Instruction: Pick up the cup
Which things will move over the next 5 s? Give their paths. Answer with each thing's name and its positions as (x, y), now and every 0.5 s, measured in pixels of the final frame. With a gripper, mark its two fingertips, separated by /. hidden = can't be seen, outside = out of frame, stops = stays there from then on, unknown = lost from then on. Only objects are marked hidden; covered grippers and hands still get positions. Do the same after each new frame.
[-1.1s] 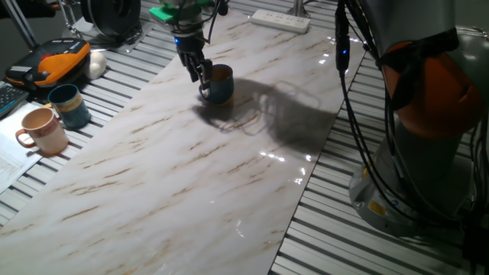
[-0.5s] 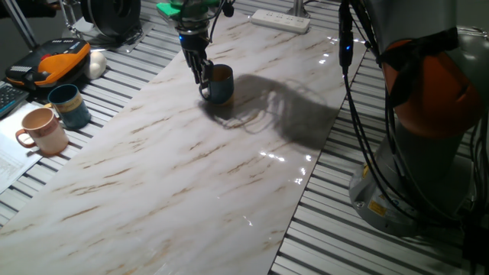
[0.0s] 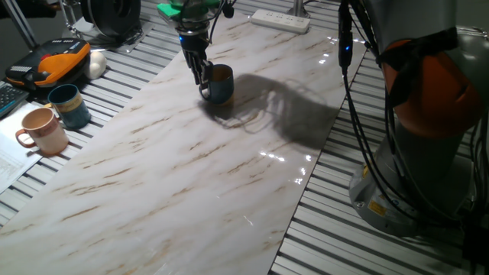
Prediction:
dark teal mug: (219, 85) (219, 85) (219, 84) (219, 81) (220, 78) (217, 77) (216, 75) (213, 76) (211, 77) (210, 77) (206, 76)

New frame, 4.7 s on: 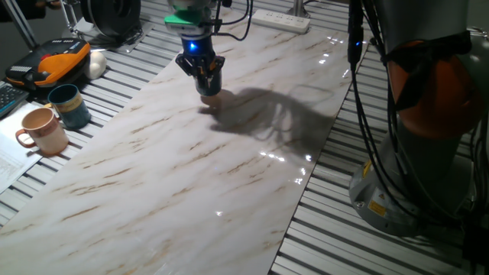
dark teal mug: (209, 76) (204, 76) (202, 76) (200, 78) (198, 79) (196, 79) (197, 79) (196, 82) (194, 85) (192, 89) (190, 92)
gripper: (203, 87)/(207, 87) (203, 87)/(207, 86) (202, 86)/(207, 85) (203, 86)/(208, 85) (203, 86)/(208, 85) (203, 85)/(208, 83) (203, 84)/(207, 82) (208, 89)/(212, 87) (202, 91)/(206, 88) (200, 94)/(205, 91) (200, 98)/(204, 95)

